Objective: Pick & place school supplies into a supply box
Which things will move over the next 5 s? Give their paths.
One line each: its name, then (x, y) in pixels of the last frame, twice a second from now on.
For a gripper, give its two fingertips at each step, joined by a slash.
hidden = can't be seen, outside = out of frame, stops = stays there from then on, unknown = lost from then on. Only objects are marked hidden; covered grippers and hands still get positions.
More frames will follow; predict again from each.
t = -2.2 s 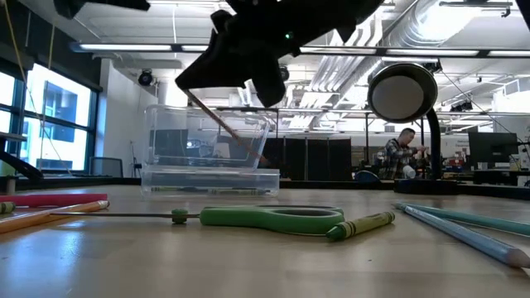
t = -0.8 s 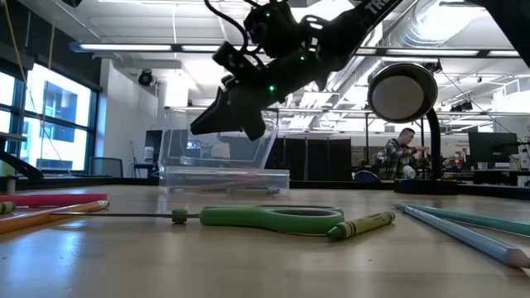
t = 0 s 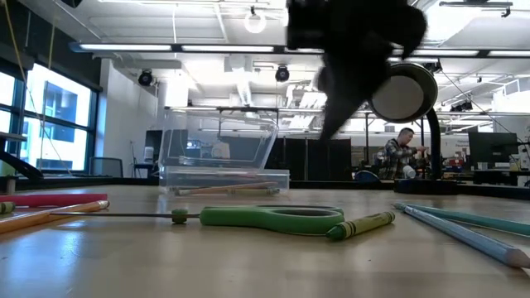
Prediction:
robot's right gripper: (327, 143)/(324, 144) (480, 147)/(472, 152) outside outside outside outside outside outside outside outside (523, 239)/outside

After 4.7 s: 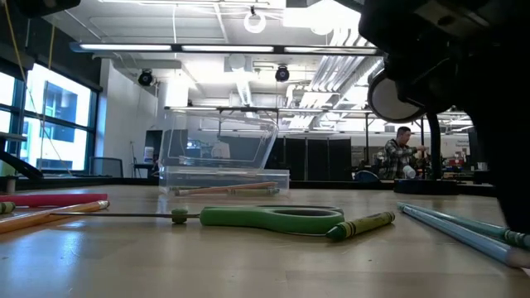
teal pencil: (467, 222) (466, 221) (465, 221) (454, 217) (440, 211) (383, 164) (309, 126) (269, 126) (250, 147) (233, 153) (216, 155)
blue pencil: (465, 236) (465, 236) (465, 236) (461, 233) (446, 232) stops
dark green crayon: (522, 240) (523, 237) (523, 237) (526, 235) (521, 230) (456, 185) (373, 141) (324, 141) (300, 160) (283, 164) (267, 163)
robot's right gripper: (518, 236)/outside outside outside outside outside (455, 192)/(455, 192) (369, 133)/(369, 133) (329, 144)/(329, 144) (308, 165)/(308, 165) (282, 161)/(282, 161) (268, 162)/(267, 162)

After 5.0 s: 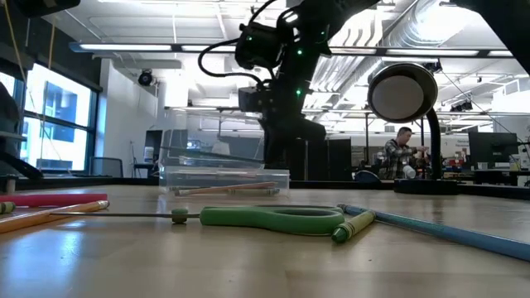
orange pencil: (227, 189) (227, 189) (227, 189) (223, 189) (222, 189) (222, 189) (222, 189) (224, 189) (238, 187) (251, 185) (252, 184)
clear plastic supply box: (224, 151) (224, 151) (224, 151) (224, 151) (224, 151) (224, 151) (224, 151) (224, 151) (241, 149) (258, 147) (258, 146)
teal pencil: (216, 155) (216, 154) (223, 184) (224, 192) (224, 192) (224, 192) (224, 192) (225, 192) (241, 190) (256, 189) (259, 188)
dark green crayon: (267, 163) (267, 163) (255, 186) (251, 192) (251, 192) (251, 192) (251, 192) (252, 192) (268, 191) (285, 190) (287, 190)
robot's right gripper: (268, 162)/(267, 162) (268, 162)/(268, 162) (281, 167)/(278, 163) (267, 163)/(264, 158) (277, 168)/(274, 165) (282, 165)/(278, 162) (275, 172)/(272, 169) (277, 178)/(275, 176) (293, 178)/(293, 178) (321, 169)/(321, 169) (321, 162)/(320, 161)

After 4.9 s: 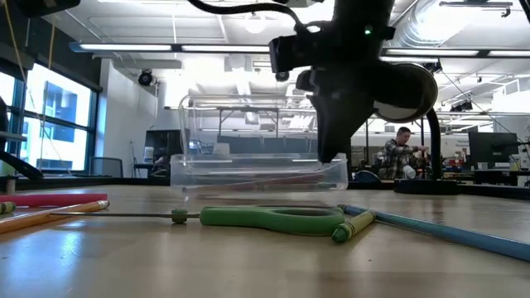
robot's left gripper: outside outside outside outside outside outside outside outside outside outside (103, 52)/(100, 26)
robot's right gripper: (323, 161)/(323, 161) (321, 169)/(319, 167) (331, 138)/(328, 136) (403, 71)/(397, 71) outside/(419, 4) (478, 15)/(466, 19) outside outside/(457, 6) outside stops

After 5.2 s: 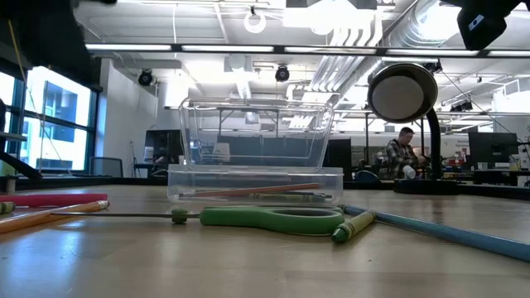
orange pencil: (250, 190) (250, 190) (250, 190) (250, 190) (251, 190) (254, 190) (257, 190) (264, 190) stops
clear plastic supply box: (256, 152) (256, 152) (256, 152) (256, 152) (256, 152) (260, 153) (262, 154) (267, 156) stops
teal pencil: (260, 195) (260, 195) (260, 195) (260, 195) (261, 195) (264, 195) (266, 194) (270, 194) stops
pink pen: (48, 200) (48, 200) (52, 200) (68, 199) (83, 180) (119, 135) (174, 117) (219, 127) (234, 138) (246, 126) (249, 123)
robot's left gripper: (93, 88)/(90, 70) (70, 177)/(68, 176) (76, 200)/(76, 202) (112, 205)/(120, 205) (126, 197)/(128, 196) (161, 124)/(163, 122) (224, 127)/(228, 125) (243, 139)/(251, 134) (249, 153)/(262, 144) (259, 143)/(274, 132) (256, 143)/(274, 129)

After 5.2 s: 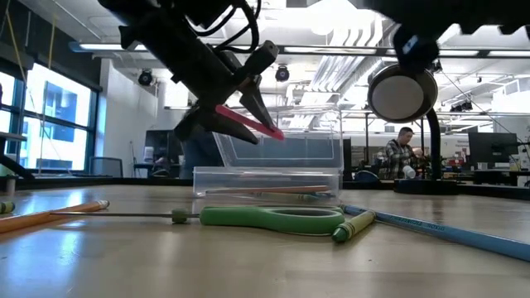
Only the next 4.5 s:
pink pen: (250, 123) (251, 122) (252, 121) (254, 119) (258, 115) (267, 121) (289, 135) (301, 138) (296, 150) (287, 170)
robot's left gripper: (256, 142)/(274, 129) (258, 143)/(276, 128) (258, 143)/(276, 128) (258, 143)/(276, 128) (261, 142)/(279, 125) (262, 141)/(280, 123) (265, 141)/(283, 122) (266, 114)/(284, 93) (235, 4)/outside outside
robot's right gripper: outside (263, 30)/(264, 30) (224, 94)/(225, 88) (224, 102)/(225, 96) (231, 103)/(231, 95) (231, 100)/(231, 99) (261, 121)/(261, 120) (272, 120)/(272, 120) (260, 130)/(260, 130) (251, 151)/(252, 149)

